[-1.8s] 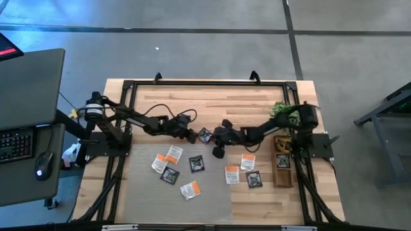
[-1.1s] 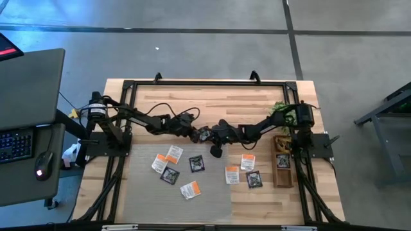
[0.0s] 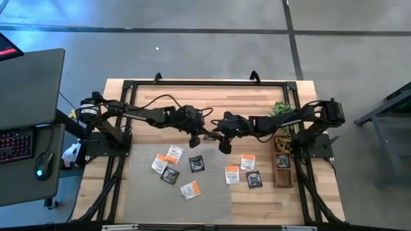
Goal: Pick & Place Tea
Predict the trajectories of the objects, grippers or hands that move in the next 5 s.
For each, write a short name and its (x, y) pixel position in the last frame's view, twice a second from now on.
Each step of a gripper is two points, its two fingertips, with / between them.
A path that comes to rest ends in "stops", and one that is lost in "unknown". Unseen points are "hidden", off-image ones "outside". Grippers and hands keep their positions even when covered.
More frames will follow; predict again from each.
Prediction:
black tea packet: (254, 180) (254, 180) (254, 180) (254, 180) (254, 180) (254, 180) (254, 180) (254, 180) (254, 180) (251, 174) (239, 165)
robot's left gripper: (208, 133)/(208, 133) (208, 132)/(208, 132) (207, 129)/(208, 133) (202, 121)/(204, 126) (202, 121)/(204, 126) (202, 121)/(204, 126) (202, 122)/(205, 127) (203, 126)/(205, 131) stops
robot's right gripper: (211, 137)/(212, 132) (212, 136)/(212, 136) (221, 138)/(221, 138) (251, 146)/(251, 146) (289, 156)/(289, 156) (286, 155)/(286, 155) (284, 159)/(290, 156) (256, 163)/(260, 158) (250, 182)/(251, 176) (251, 171)/(251, 165) (242, 171)/(242, 170)

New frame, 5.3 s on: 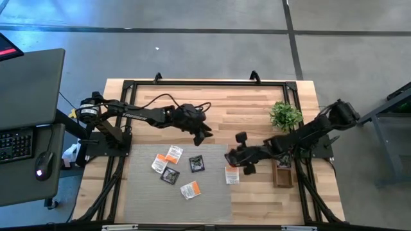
black tea packet: (231, 159) (225, 144) (223, 139) (222, 137) (223, 126) (225, 116) (229, 108) (229, 108) (229, 109) (239, 118) (247, 124)
robot's left gripper: (211, 131)/(213, 135) (217, 136)/(217, 141) (218, 136)/(219, 141) (219, 134)/(220, 137) (219, 133)/(219, 134) (221, 115)/(221, 115) (225, 109)/(225, 109) (225, 109)/(225, 109) (225, 108)/(225, 108) (224, 109)/(225, 113) (218, 109)/(220, 117)
robot's right gripper: (229, 155)/(229, 154) (223, 142)/(223, 142) (221, 137)/(221, 137) (219, 135)/(219, 135) (220, 133)/(220, 130) (231, 126)/(233, 122) (228, 116)/(230, 111) (233, 109)/(235, 105) (233, 110)/(233, 109) (234, 112)/(234, 112) (258, 132)/(258, 132)

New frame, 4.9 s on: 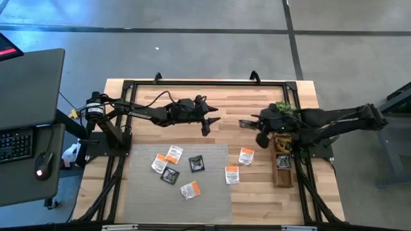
black tea packet: (247, 124) hidden hidden hidden hidden (284, 162) (284, 162) hidden (284, 162) stops
robot's right gripper: (250, 126)/(250, 126) (286, 155)/(286, 155) (280, 156)/(280, 156) (286, 157)/(286, 157) (283, 157)/(286, 156) (283, 157)/(286, 156) (278, 157)/(278, 157) (281, 158)/(281, 158) (273, 147)/(273, 147) (240, 146)/(241, 144) (214, 155)/(214, 149)

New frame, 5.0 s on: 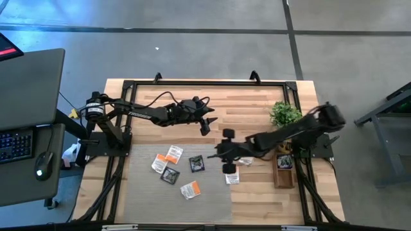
black tea packet: (197, 164) (197, 164) (197, 164) (197, 162) (207, 160) (224, 157) (235, 155) hidden hidden hidden hidden
black tea packet: (170, 175) (170, 175) (170, 175) (170, 175) (173, 173) (178, 170) (182, 168) stops
white and orange tea packet: (232, 175) (232, 175) (232, 175) (232, 175) (235, 176) (240, 176) stops
white and orange tea packet: (190, 190) (190, 190) (190, 190) (190, 190) (192, 189) (197, 187) (200, 185) stops
white and orange tea packet: (174, 154) (174, 154) (174, 154) (174, 154) (178, 152) (184, 150) (188, 148) stops
white and orange tea packet: (160, 164) (160, 164) (160, 164) (160, 164) (163, 161) (169, 157) (173, 155) stops
gray placemat: (179, 184) (179, 184) (179, 184) (178, 184) (181, 182) (186, 179) (189, 178) stops
robot's left gripper: (215, 110)/(217, 118) (215, 110)/(217, 118) (215, 112)/(217, 119) (212, 111)/(215, 119) (202, 107)/(205, 114) stops
robot's right gripper: (214, 155)/(214, 149) (204, 155)/(204, 149) (199, 159)/(199, 154) (200, 159)/(200, 154) (207, 154)/(207, 154) (226, 149)/(226, 149) (246, 150)/(246, 150) (287, 153)/(287, 153) (286, 148)/(286, 148) (288, 154)/(288, 154) (293, 163)/(297, 160)

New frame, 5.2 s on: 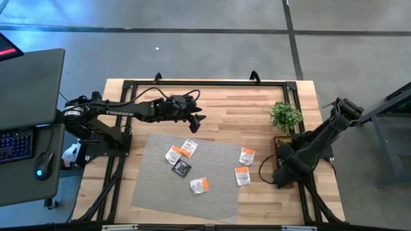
wooden tea organizer: (283, 162) (283, 162) (283, 162) (283, 162) (283, 161) (284, 160) (283, 158) (280, 153) stops
robot's right gripper: (292, 163)/(296, 160) (286, 171)/(287, 171) (287, 170)/(288, 170) (280, 161)/(280, 161) (280, 162)/(280, 162) (284, 164)/(284, 164) (283, 158)/(283, 158) (279, 151)/(279, 151) (276, 141)/(276, 140) (278, 140)/(280, 136) (283, 142)/(285, 138)

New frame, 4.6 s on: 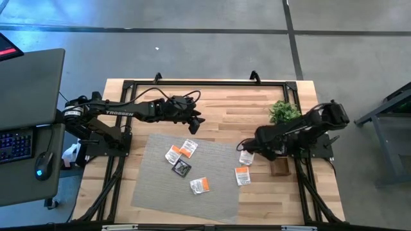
robot's left gripper: (201, 114)/(205, 120) (201, 114)/(205, 120) (201, 113)/(205, 119) (201, 114)/(205, 120) (201, 114)/(205, 119) (201, 114)/(205, 119) (201, 113)/(205, 119) (201, 113)/(205, 119) (199, 115)/(203, 120) (199, 116)/(203, 121) (178, 119)/(181, 125)
robot's right gripper: (280, 141)/(281, 137) (284, 144)/(286, 141) (289, 151)/(291, 148) (274, 154)/(274, 154) (277, 147)/(277, 147) (274, 144)/(274, 144) (283, 141)/(283, 141) (278, 146)/(278, 146) (281, 151)/(281, 151) (245, 139)/(245, 139) (209, 148)/(209, 144)

